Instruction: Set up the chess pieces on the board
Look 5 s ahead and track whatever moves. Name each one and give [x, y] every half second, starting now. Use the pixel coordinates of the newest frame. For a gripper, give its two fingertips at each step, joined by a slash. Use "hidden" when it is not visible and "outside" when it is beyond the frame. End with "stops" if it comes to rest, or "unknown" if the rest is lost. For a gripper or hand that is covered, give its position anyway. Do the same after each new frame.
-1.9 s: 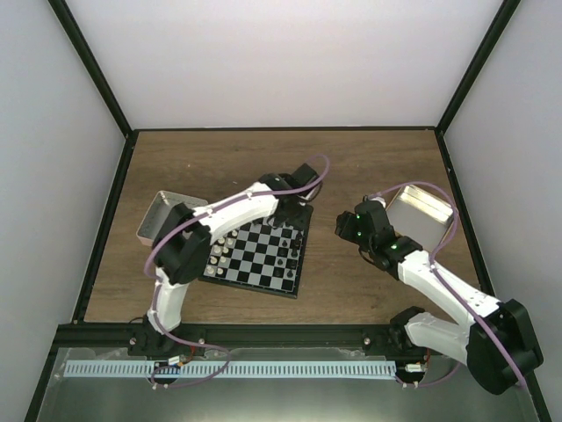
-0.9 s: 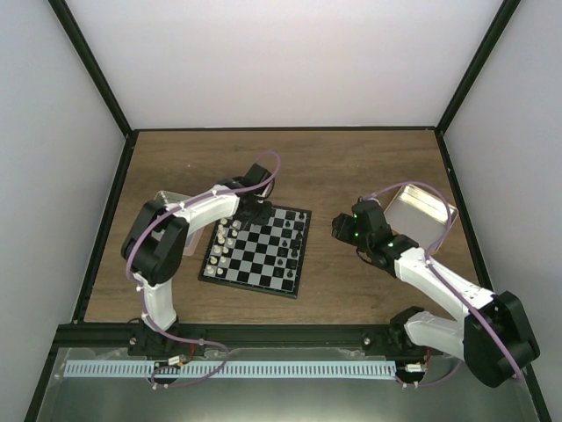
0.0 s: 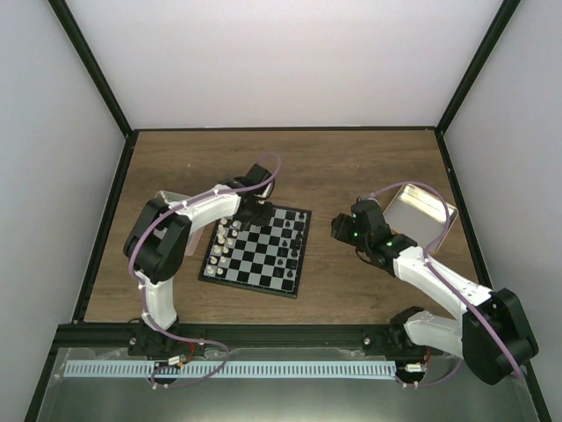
black chess piece: hidden hidden [276, 204] [278, 204] [277, 206] [280, 219] [286, 240] hidden hidden hidden hidden
left gripper: [243, 226]/[248, 228] [262, 214]/[262, 218] [278, 201]/[276, 206] [279, 200]/[277, 205] [279, 201]/[276, 208] [266, 203]/[262, 215] [243, 213]/[240, 224] [239, 217]/[236, 230] stops
right gripper: [331, 233]/[334, 221] [319, 229]/[314, 215] [291, 228]/[286, 217] [284, 222]/[279, 213] [279, 215]/[276, 207] [279, 222]/[280, 218] [286, 257]/[286, 253] [289, 289]/[289, 284] [288, 287]/[288, 283] stops

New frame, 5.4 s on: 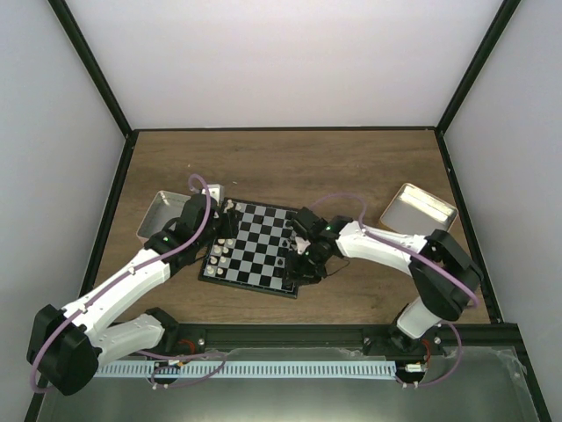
left gripper: [238, 219]/[235, 232] [229, 214]/[228, 228] [220, 208]/[220, 223] [222, 210]/[222, 225] stops
right gripper: [284, 284]/[288, 280] [271, 249]/[272, 239] [255, 223]/[256, 214] [250, 221]/[252, 213] [249, 220]/[252, 213] [249, 220]/[252, 213] [247, 218]/[249, 210] [246, 217]/[245, 207] [248, 222]/[246, 213] [250, 227]/[246, 218] [250, 228]/[246, 220]

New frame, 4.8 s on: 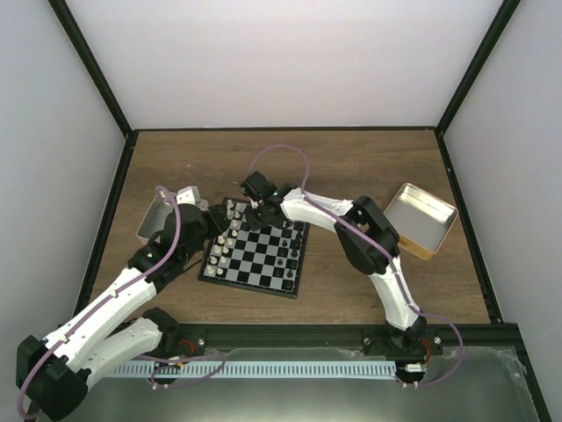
left gripper: [225, 214]/[226, 227] [225, 214]/[226, 227] [225, 214]/[226, 227] [225, 214]/[226, 227] [225, 214]/[226, 227] [225, 214]/[226, 227] [225, 214]/[226, 227] [227, 217]/[228, 230] [238, 222]/[238, 236] [249, 222]/[252, 232] [251, 220]/[256, 226]
right gripper: [250, 228]/[247, 220] [249, 229]/[245, 222] [247, 230]/[243, 223] [245, 231]/[240, 223] [244, 232]/[239, 223] [244, 231]/[239, 224] [242, 230]/[238, 224] [249, 226]/[247, 221] [261, 213]/[260, 209] [256, 217]/[255, 213] [253, 217]/[252, 214]

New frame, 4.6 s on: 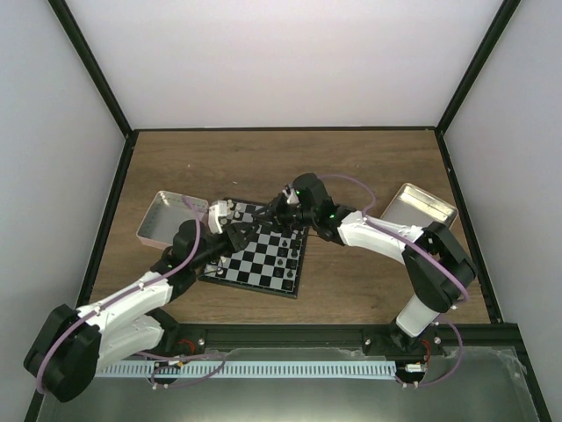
black pawn: [256, 218] [254, 218] [255, 219] [254, 230] hidden hidden hidden hidden hidden [276, 282] [276, 282]
left gripper: [252, 222]/[256, 230] [251, 219]/[256, 224] [253, 219]/[256, 222] [252, 236]/[255, 240] [253, 268]/[257, 269] [264, 281]/[269, 281] [269, 282]/[274, 282] [272, 283]/[276, 283] [272, 276]/[278, 279] [269, 241]/[270, 253] [225, 218]/[235, 229]
right gripper: [255, 218]/[254, 215] [253, 217]/[252, 214] [255, 220]/[252, 213] [270, 218]/[265, 207] [302, 217]/[299, 205] [323, 224]/[324, 210] [328, 226]/[331, 210] [328, 226]/[331, 210] [329, 226]/[331, 211] [332, 230]/[334, 214] [352, 223]/[364, 213]

